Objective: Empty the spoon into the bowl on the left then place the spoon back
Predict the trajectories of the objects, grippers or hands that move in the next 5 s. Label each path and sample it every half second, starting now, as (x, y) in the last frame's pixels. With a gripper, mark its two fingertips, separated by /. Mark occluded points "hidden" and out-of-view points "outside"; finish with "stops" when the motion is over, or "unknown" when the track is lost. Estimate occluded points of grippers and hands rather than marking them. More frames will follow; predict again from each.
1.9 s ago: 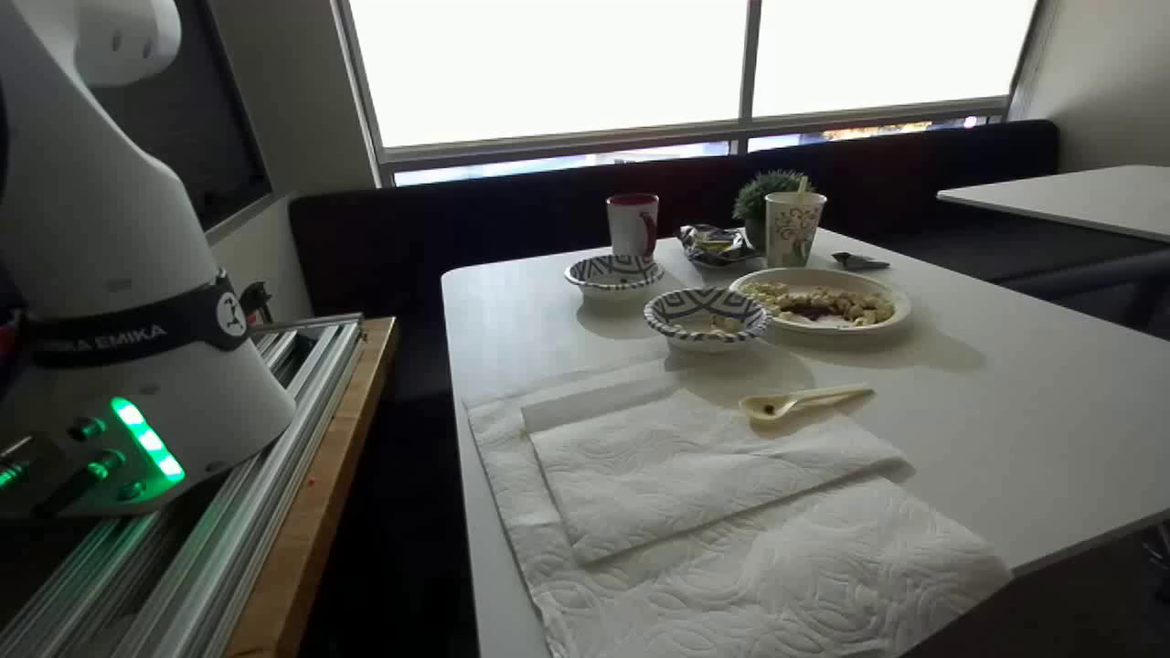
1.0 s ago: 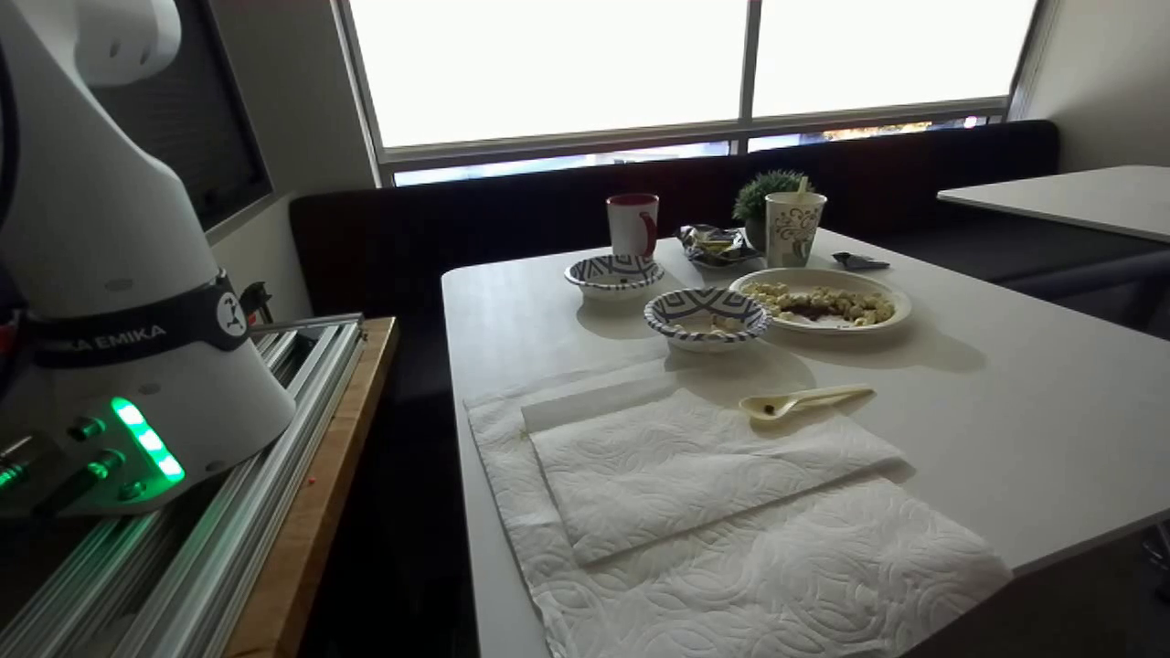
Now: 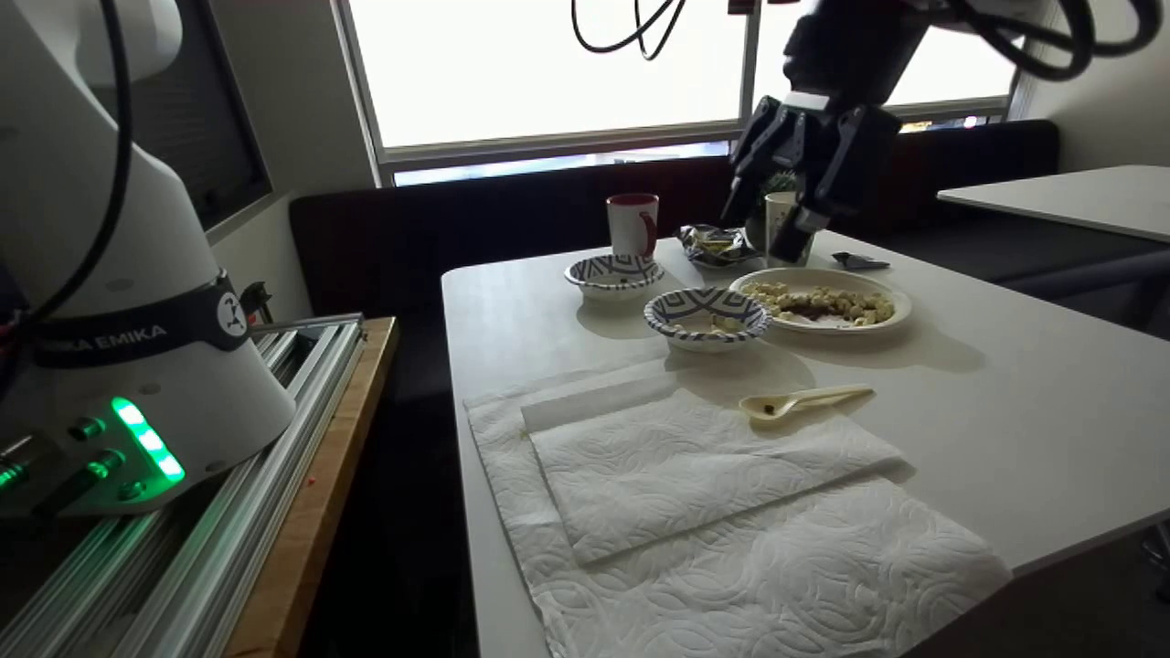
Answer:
cream plastic spoon: (801, 402) (801, 402) (801, 402) (801, 402) (801, 402) (799, 402) (796, 397) (782, 345) (743, 261) (702, 238) (670, 221)
small dark food piece: (768, 409) (768, 409) (768, 409) (768, 409) (768, 409) (768, 409) (758, 401) (746, 353) (706, 269) (667, 242) (636, 224)
gripper: (783, 258)/(735, 228) (812, 318)/(762, 280) (816, 325)/(765, 286) (821, 369)/(773, 325) (819, 401)/(787, 367) (815, 401)/(797, 383) (808, 398)/(800, 389) (807, 354)/(800, 347) (745, 255)/(740, 249) (698, 224)/(697, 220) (671, 223)/(671, 219)

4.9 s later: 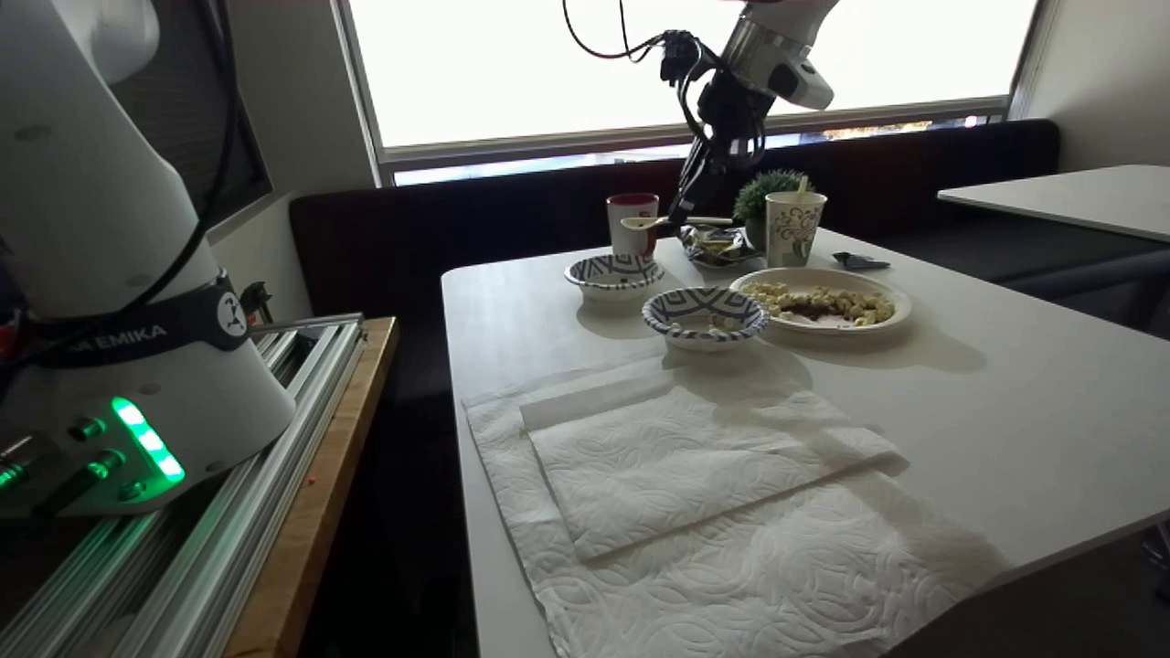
cream plastic spoon: (673, 221) (664, 222) (661, 223) (668, 223) (675, 223) (676, 218) (671, 209) (668, 199) (670, 190) (679, 183) (669, 189)
small dark food piece: (638, 223) (631, 225) (630, 229) (636, 235) (642, 242) (640, 255) (628, 275) (623, 283) stops
gripper: (677, 223)/(677, 220) (673, 224)/(673, 221) (652, 226)/(652, 223) (666, 231)/(666, 228) (687, 224)/(687, 223) (678, 212)/(679, 211) (674, 202)/(675, 202) (669, 194)/(669, 194) (667, 185)/(667, 186) (686, 173)/(685, 173) (671, 195)/(669, 193)

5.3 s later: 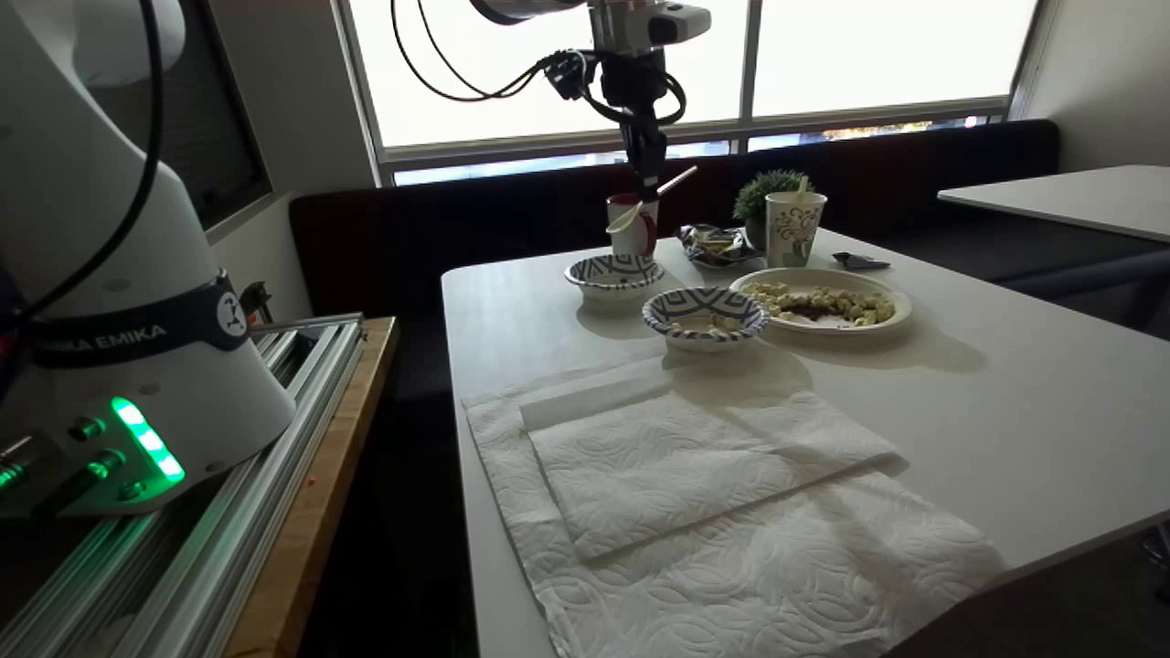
cream plastic spoon: (647, 203) (647, 199) (662, 196) (706, 193) (743, 220) (764, 261) (781, 290) (791, 324) (802, 376) (808, 404) (808, 404)
gripper: (652, 200)/(649, 197) (651, 195)/(648, 192) (666, 193)/(663, 190) (714, 189)/(711, 186) (749, 218)/(745, 214) (777, 271)/(774, 266) (784, 283)/(781, 278) (798, 324)/(795, 318) (809, 385)/(805, 378) (827, 376)/(811, 353) (910, 227)/(865, 201)

